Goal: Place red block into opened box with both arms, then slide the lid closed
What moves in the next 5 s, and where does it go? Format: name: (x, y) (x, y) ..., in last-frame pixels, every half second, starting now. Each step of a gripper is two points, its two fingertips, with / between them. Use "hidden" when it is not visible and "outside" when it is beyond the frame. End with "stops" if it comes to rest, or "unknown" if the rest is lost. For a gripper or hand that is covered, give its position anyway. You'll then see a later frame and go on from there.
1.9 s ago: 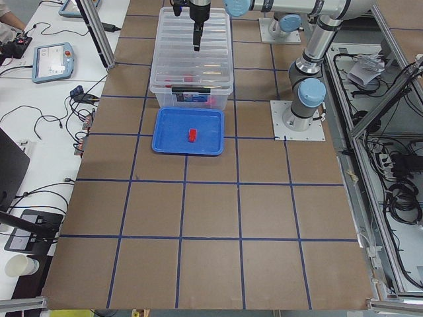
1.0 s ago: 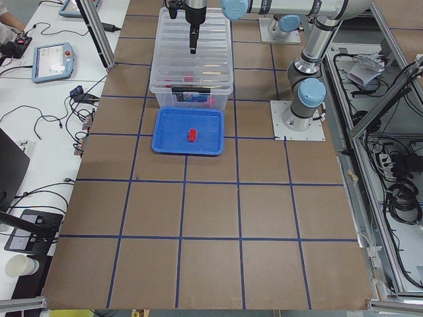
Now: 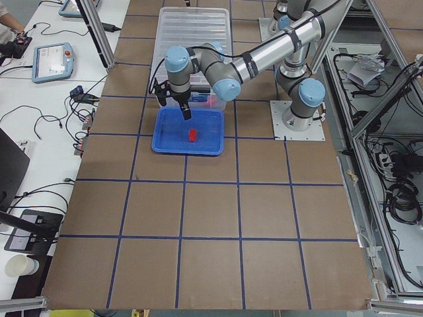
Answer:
red block: (192, 135) (192, 135) (192, 135) (192, 135) (192, 135) (192, 135) (191, 130) (189, 122) (190, 107) (193, 85) (194, 74)
clear plastic box lid: (192, 48) (192, 45) (192, 43) (193, 38) (193, 34) (194, 29) (194, 27) stops
robot's left gripper: (187, 119)/(181, 103) (192, 131)/(185, 117) (194, 138)/(187, 124) (194, 140)/(188, 126) (193, 139)/(188, 128) (194, 140)/(189, 129) (193, 139)/(190, 132) (189, 134)/(187, 129) (178, 96)/(177, 90) (186, 72)/(186, 67) (190, 79)/(190, 75)
robot's right gripper: (189, 8)/outside (191, 12)/(191, 3) (191, 10)/(192, 2) (190, 8)/outside (189, 3)/outside outside outside outside outside outside outside

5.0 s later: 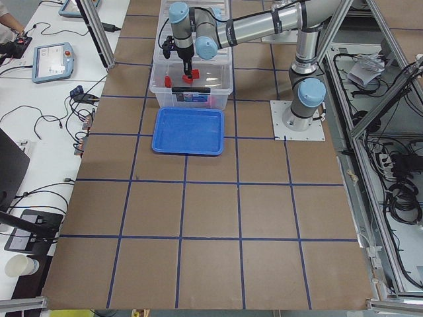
red block: (194, 74) (193, 79) (194, 83) hidden hidden hidden hidden hidden hidden hidden hidden
robot's left gripper: (190, 79)/(191, 74) (189, 84)/(190, 79) (191, 87)/(191, 82) (189, 92)/(189, 87) (188, 94)/(188, 87) (183, 91)/(184, 78) (180, 76)/(182, 63) (181, 54)/(183, 41) (190, 48)/(192, 35) stops

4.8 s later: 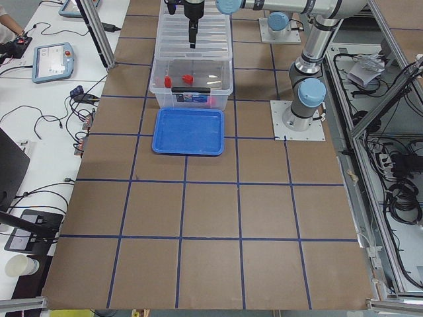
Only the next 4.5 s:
clear plastic box lid: (194, 24) (194, 24) (194, 25) (194, 26) (194, 31) (193, 37) (193, 42) (193, 44) stops
robot's right gripper: outside outside outside outside outside (193, 5)/outside (192, 9)/(196, 0) (192, 11)/(196, 2) (190, 3)/outside outside

